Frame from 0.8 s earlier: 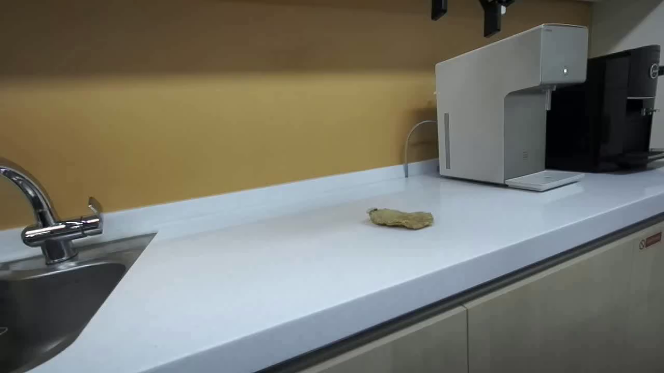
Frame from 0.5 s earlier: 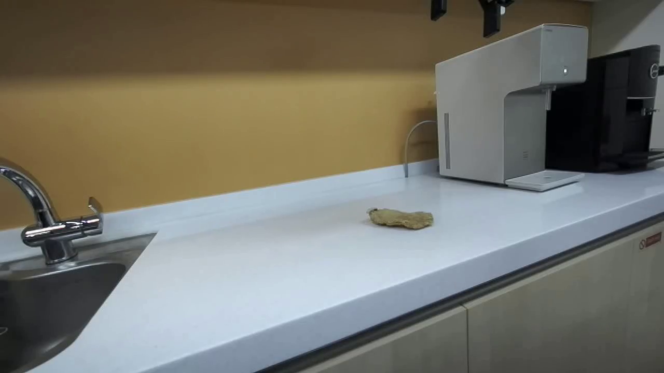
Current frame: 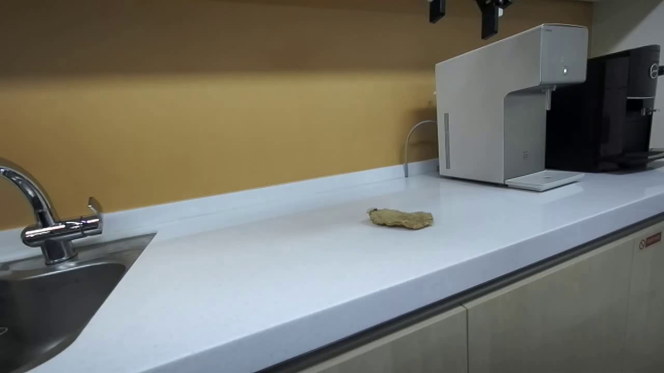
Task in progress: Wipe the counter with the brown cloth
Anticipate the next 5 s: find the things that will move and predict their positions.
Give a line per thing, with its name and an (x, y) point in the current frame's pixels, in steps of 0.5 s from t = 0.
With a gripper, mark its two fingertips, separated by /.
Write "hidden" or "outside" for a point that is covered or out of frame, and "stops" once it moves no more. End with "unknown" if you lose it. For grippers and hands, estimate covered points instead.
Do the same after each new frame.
brown cloth: (400, 218) (400, 218) (400, 218) (400, 218) (400, 218) (400, 218) (402, 217) (406, 215) (436, 209) (434, 217) (417, 228)
gripper: (486, 36)/(439, 20) (445, 86)/(407, 85) (434, 137)/(402, 146) (433, 151)/(403, 162) (420, 193)/(392, 206) (411, 211)/(382, 222) (406, 216)/(387, 222) (405, 216)/(401, 218) (434, 210)/(434, 210) (443, 215)/(442, 215) (409, 239)/(408, 239)

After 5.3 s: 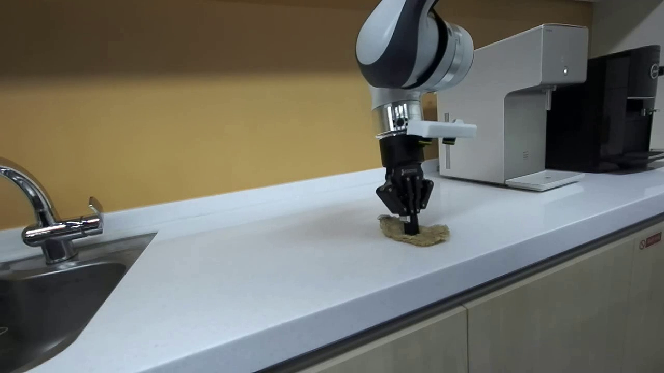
brown cloth: (413, 231) (469, 213) (493, 222) (475, 228) (431, 229) (387, 230) (399, 226) (425, 222) (450, 218) (445, 229) (444, 225)
gripper: (412, 235)/(412, 235) (467, 215)/(466, 215) (504, 222)/(503, 222) (476, 241)/(475, 241) (429, 248)/(428, 248) (382, 237)/(382, 238) (379, 217)/(379, 217) (419, 209)/(419, 209) (447, 220)/(446, 220) (441, 231)/(440, 232) (448, 215)/(428, 219)

